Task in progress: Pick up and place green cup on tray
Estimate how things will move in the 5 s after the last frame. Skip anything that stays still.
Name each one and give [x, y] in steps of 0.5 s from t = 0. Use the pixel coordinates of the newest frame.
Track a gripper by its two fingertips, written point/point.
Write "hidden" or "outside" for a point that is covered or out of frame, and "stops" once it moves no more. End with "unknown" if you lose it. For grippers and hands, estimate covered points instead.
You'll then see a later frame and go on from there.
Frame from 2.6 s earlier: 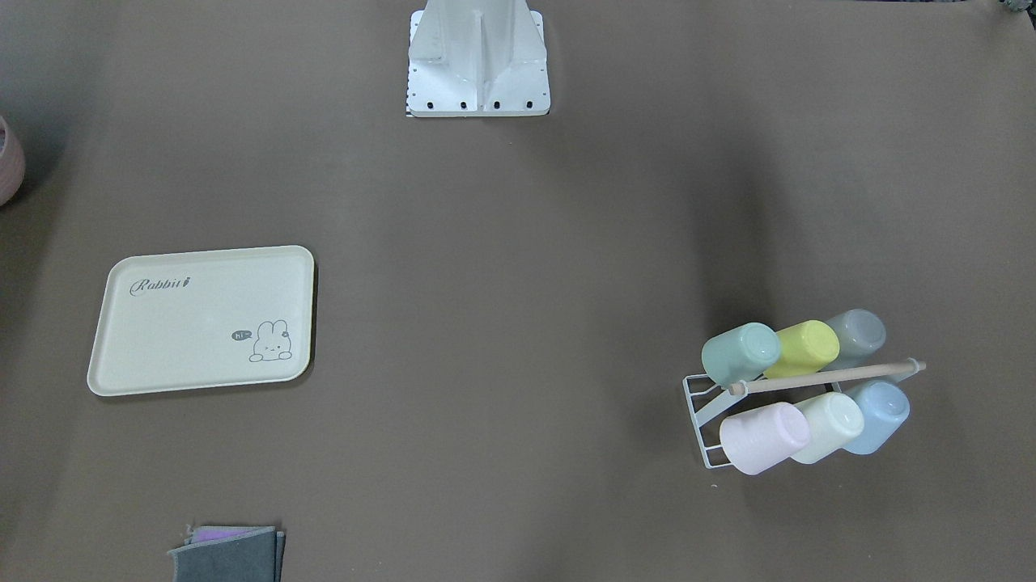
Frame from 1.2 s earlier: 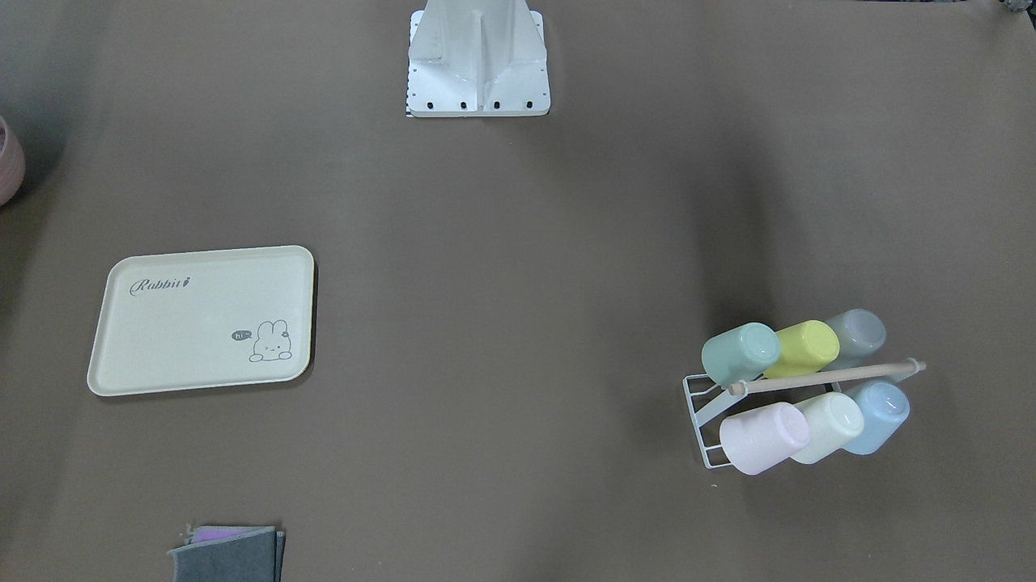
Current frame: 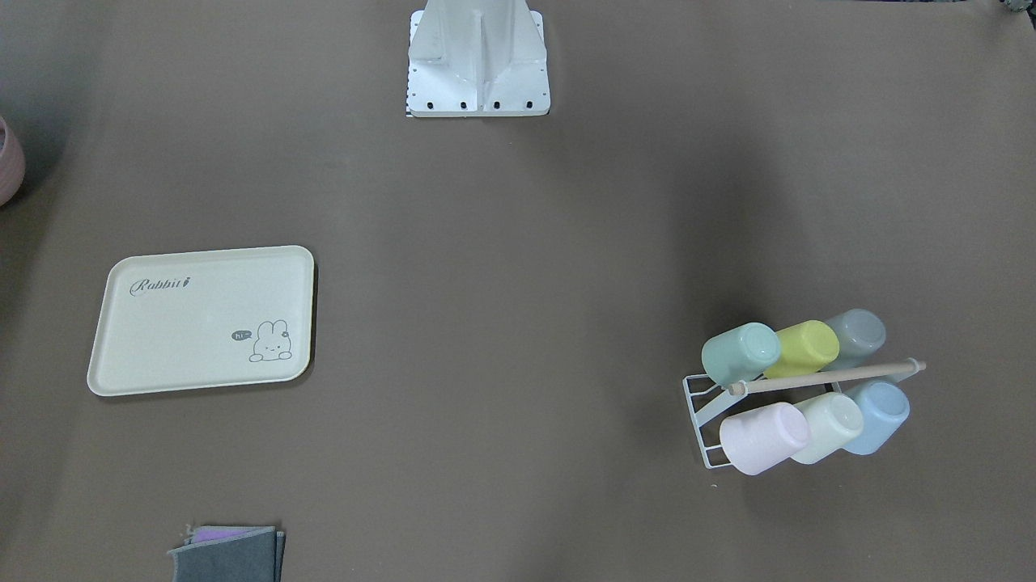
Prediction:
robot's left gripper: outside outside outside [961, 133]/[880, 123] [796, 150]/[725, 128] [730, 170]/[690, 141] [689, 191]/[686, 168] [683, 243]/[710, 218] [687, 279]/[723, 253] [683, 302]/[725, 276] [678, 331]/[726, 306]
robot's right gripper: outside outside [32, 293]/outside [100, 330]/[46, 337] [119, 335]/[70, 342] [113, 334]/[74, 339] [110, 334]/[76, 338] [110, 336]/[84, 339] [111, 337]/[88, 340] [112, 337]/[92, 339] [105, 339]/[103, 339]

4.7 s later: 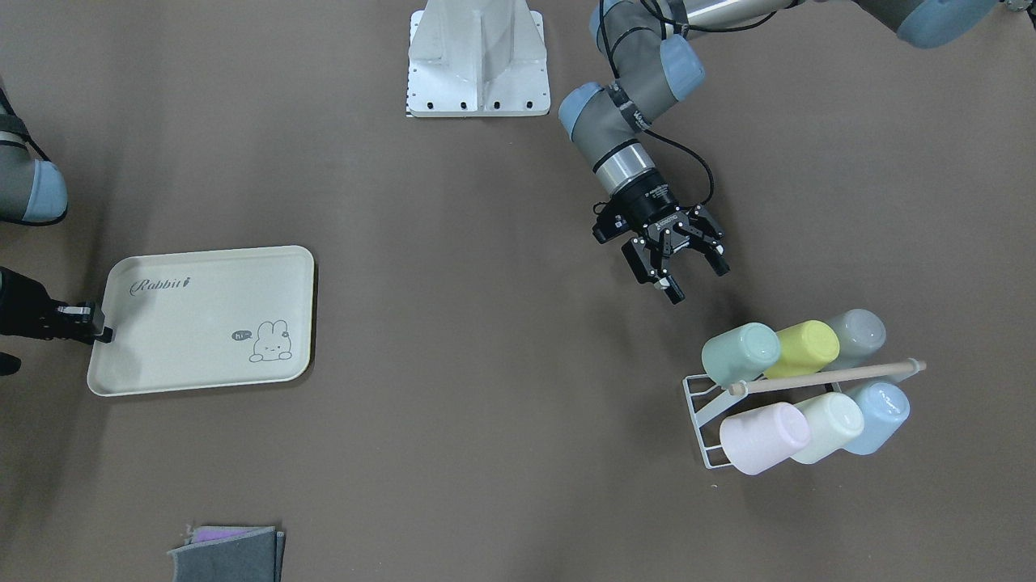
cream rabbit tray: [202, 320] [207, 322] [277, 324] [354, 327] [425, 327] [459, 307] [493, 287] [494, 291] [495, 296] stops
robot's left gripper: [678, 310]/[722, 285] [685, 340]/[733, 315] [702, 353]/[750, 326] [714, 359]/[762, 331] [717, 361]/[763, 334] [729, 361]/[756, 345] [728, 360]/[752, 348] [712, 367]/[763, 340] [719, 371]/[771, 344] [736, 374]/[773, 354] [740, 376]/[779, 355]
robot's right gripper: [108, 338]/[97, 339] [108, 340]/[106, 340] [129, 352]/[126, 352] [206, 361]/[203, 362] [330, 325]/[328, 325] [386, 302]/[384, 302] [391, 301]/[388, 301] [394, 304]/[392, 304] [398, 310]/[395, 310] [396, 312]/[387, 313] [382, 319]/[327, 327]

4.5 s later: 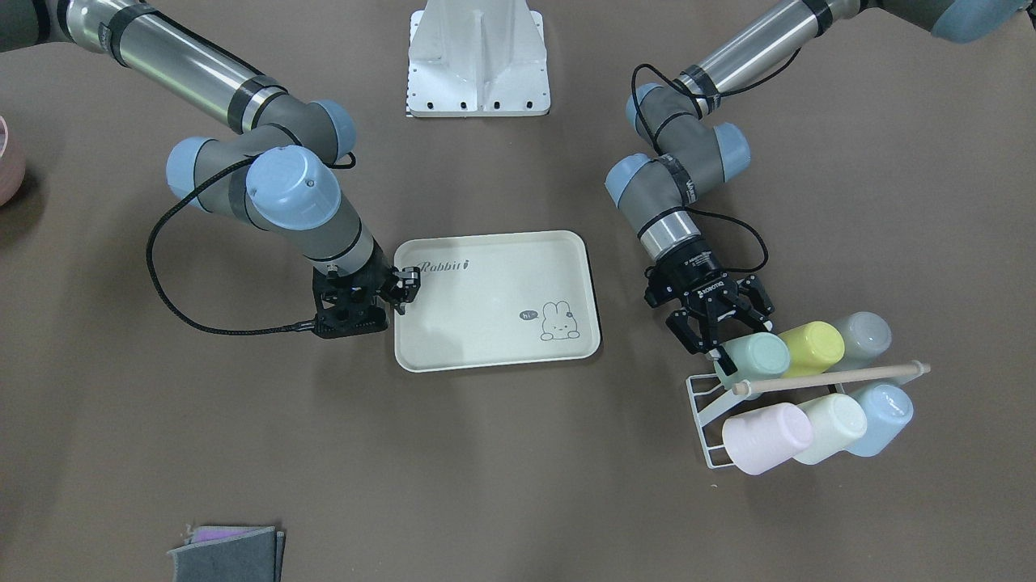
green cup: [753, 362] [754, 359] [756, 354] [760, 339] [765, 324] [772, 305] [788, 279] [704, 299] [617, 320] [530, 342] [490, 314]
robot's left gripper: [736, 375]/[774, 354] [741, 375]/[779, 355] [739, 369]/[780, 349] [740, 358]/[782, 341] [738, 340]/[782, 325] [752, 308]/[798, 295] [766, 283]/[815, 274] [710, 283]/[759, 286] [579, 296]/[632, 311] [525, 348]/[539, 349] [482, 337]/[464, 316]
robot's right gripper: [398, 311]/[385, 313] [378, 320]/[323, 328] [208, 346]/[139, 360] [2, 283]/outside outside outside outside outside outside stops

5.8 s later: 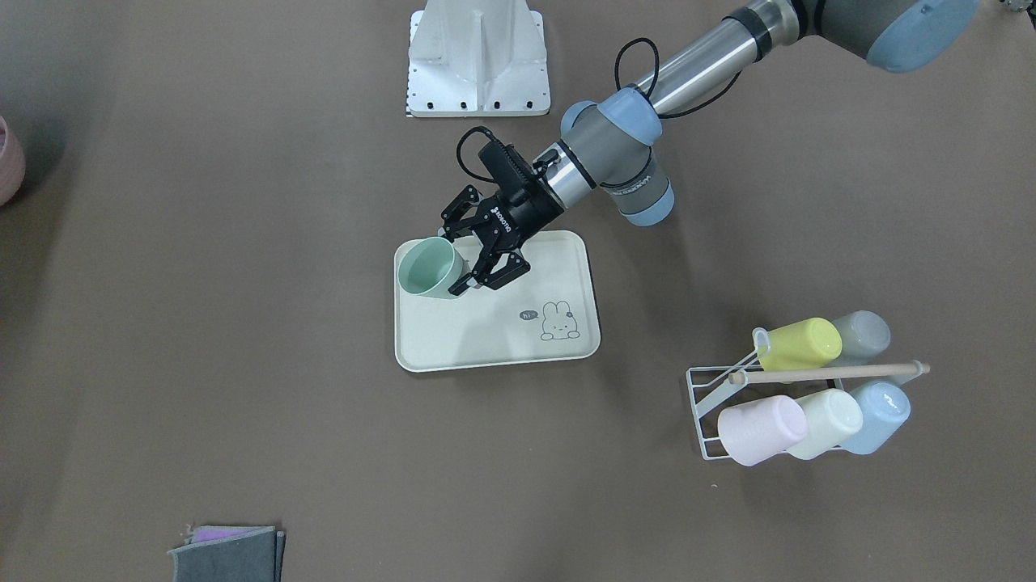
green cup: [432, 268] [437, 265] [443, 262] [453, 267] [465, 279] [469, 281] [489, 277] [509, 274] stops
robot's left gripper: [448, 293]/[428, 258] [459, 287]/[440, 254] [458, 282]/[441, 248] [462, 286]/[444, 252] [480, 299]/[461, 266] [483, 302]/[463, 268] [494, 299]/[473, 263] [513, 294]/[485, 247] [521, 282]/[493, 234] [514, 255]/[482, 203] [497, 274]/[443, 226]

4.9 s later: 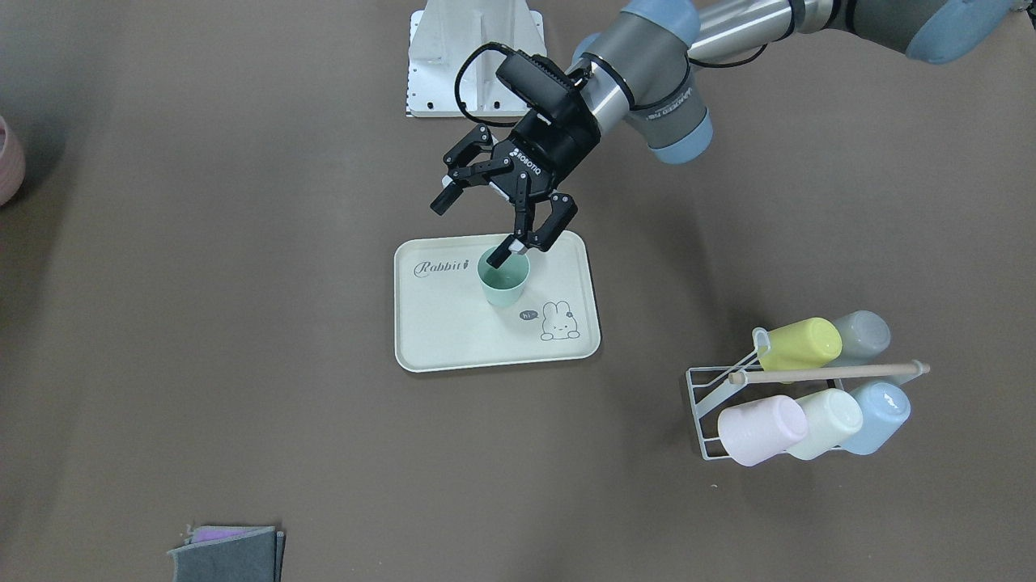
robot's left gripper: [487, 266]/[437, 216] [656, 369]/[572, 330] [998, 406]/[888, 377] outside outside outside outside outside stops

